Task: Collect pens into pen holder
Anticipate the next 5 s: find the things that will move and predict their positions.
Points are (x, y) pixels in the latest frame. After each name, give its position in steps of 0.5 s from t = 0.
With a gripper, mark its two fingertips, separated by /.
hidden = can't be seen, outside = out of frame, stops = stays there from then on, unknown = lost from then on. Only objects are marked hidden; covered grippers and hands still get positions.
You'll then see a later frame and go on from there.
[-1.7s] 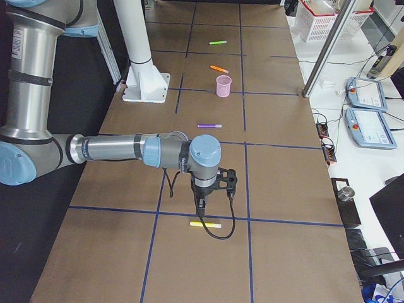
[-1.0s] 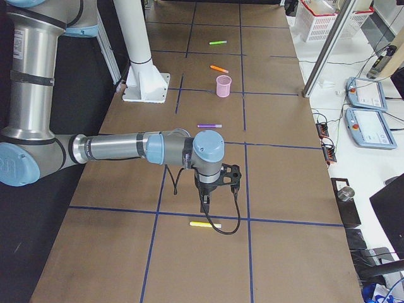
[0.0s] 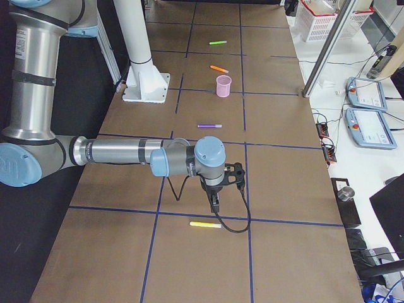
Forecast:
yellow pen: (205, 225) (205, 225) (205, 225) (206, 223) (210, 216) (213, 210) (221, 193) (239, 151) (239, 123) (237, 95) (236, 68)
robot's left gripper: outside outside outside outside outside outside outside outside outside stops
robot's right gripper: (213, 186)/(215, 207) (214, 202)/(215, 224) (213, 214)/(215, 235) (211, 215)/(212, 234) (211, 219)/(212, 228) (214, 217)/(215, 221) (227, 193)/(228, 196) (244, 148)/(246, 151) (253, 100)/(255, 102) (247, 71)/(248, 73) (239, 61)/(241, 63)

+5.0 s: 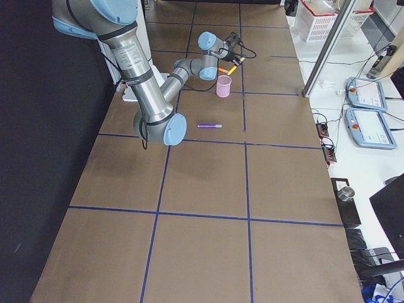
yellow pen: (236, 66) (232, 73) (228, 80) (225, 85) (224, 85) hidden hidden hidden hidden (224, 85) (224, 85)
robot's left gripper: outside/(231, 0) outside/(231, 0) outside/(231, 0) outside/(231, 1) (234, 2)/(231, 6) (228, 11)/(228, 17) (225, 24)/(226, 30) (223, 35)/(223, 41) (222, 38)/(222, 43) stops
robot's right gripper: (239, 61)/(241, 63) (231, 67)/(232, 69) (226, 70)/(228, 72) (227, 66)/(232, 73) (233, 68)/(239, 80) (244, 78)/(248, 90) (257, 97)/(264, 110) (261, 120)/(272, 136) (260, 126)/(271, 142) stops

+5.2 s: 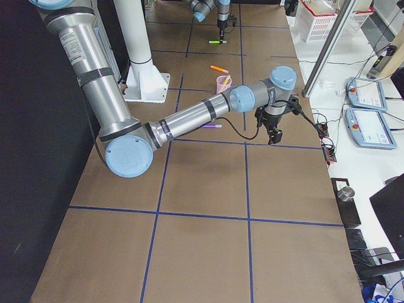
green pen: (218, 42) (218, 42) (221, 43) (227, 46) (231, 51) (231, 59) (230, 68) (227, 77) (225, 84) hidden hidden
robot's left gripper: (221, 41)/(221, 43) (221, 42)/(221, 43) (222, 41)/(222, 42) (234, 39)/(233, 40) (235, 52)/(234, 53) (236, 58)/(236, 58) (239, 66)/(238, 67) (237, 71)/(236, 73) (233, 70)/(231, 73) (230, 64)/(228, 69) (226, 59)/(225, 65)
robot's right gripper: (259, 127)/(270, 143) (259, 128)/(269, 144) (258, 129)/(269, 144) (257, 131)/(268, 147) (256, 134)/(267, 150) (256, 135)/(267, 151) (256, 134)/(267, 151) (256, 134)/(266, 150) (256, 132)/(265, 148) (248, 117)/(254, 133) (233, 106)/(236, 120)

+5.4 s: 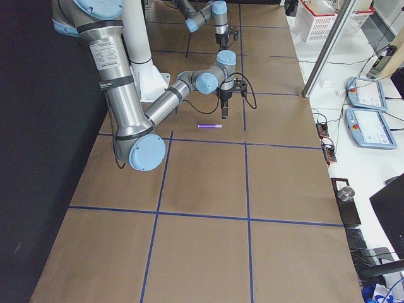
purple pen: (210, 126) (210, 126) (210, 126) (210, 126) (210, 125) (212, 123) (217, 110) (226, 93) (231, 80) (229, 79) (227, 78)
robot's right gripper: (223, 106)/(224, 118) (213, 113)/(214, 125) (211, 120)/(212, 130) (213, 121)/(214, 130) (214, 123)/(214, 128) (214, 124)/(215, 126) (224, 111)/(225, 113) (236, 90)/(236, 92) (236, 77)/(235, 79) (237, 71)/(237, 74) (233, 75)/(233, 77)

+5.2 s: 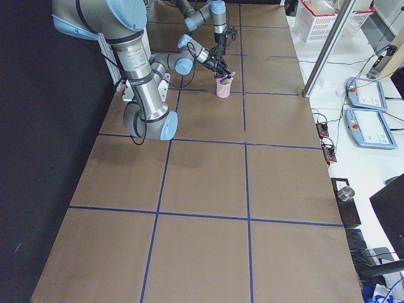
purple pen: (227, 78) (226, 80) (225, 83) stops
orange pen: hidden hidden hidden (219, 69) (219, 69) (220, 69) (220, 69) (223, 69) (225, 70) (228, 71) (226, 76)
robot's left gripper: (225, 55)/(222, 62) (225, 56)/(222, 62) (225, 59)/(223, 65) (225, 63)/(223, 70) (223, 67)/(221, 73) (222, 70)/(221, 73) (224, 69)/(223, 70) (230, 62)/(229, 63) (237, 59)/(235, 60) (235, 68)/(234, 69) (237, 72)/(236, 73)
robot's right gripper: (231, 75)/(231, 78) (232, 72)/(230, 79) (237, 72)/(234, 84) (241, 73)/(240, 85) stops

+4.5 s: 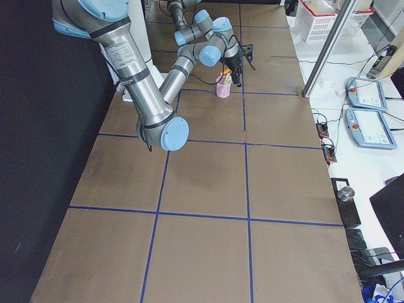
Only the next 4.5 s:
orange pen: (228, 71) (226, 76) (225, 82) (223, 85) stops
robot's left gripper: (235, 68)/(234, 69) (237, 72)/(236, 73) (238, 73)/(235, 75) (239, 66)/(234, 70) (241, 59)/(236, 64) (238, 46)/(233, 52) (243, 21)/(237, 26) outside/(232, 4) outside outside
robot's right gripper: (241, 74)/(240, 86) (240, 74)/(240, 86) (240, 74)/(239, 86) (241, 74)/(240, 86) (243, 79)/(243, 91) (242, 90)/(245, 102) (242, 117)/(248, 130) (228, 155)/(236, 173) (208, 179)/(211, 200) (202, 184)/(205, 205)

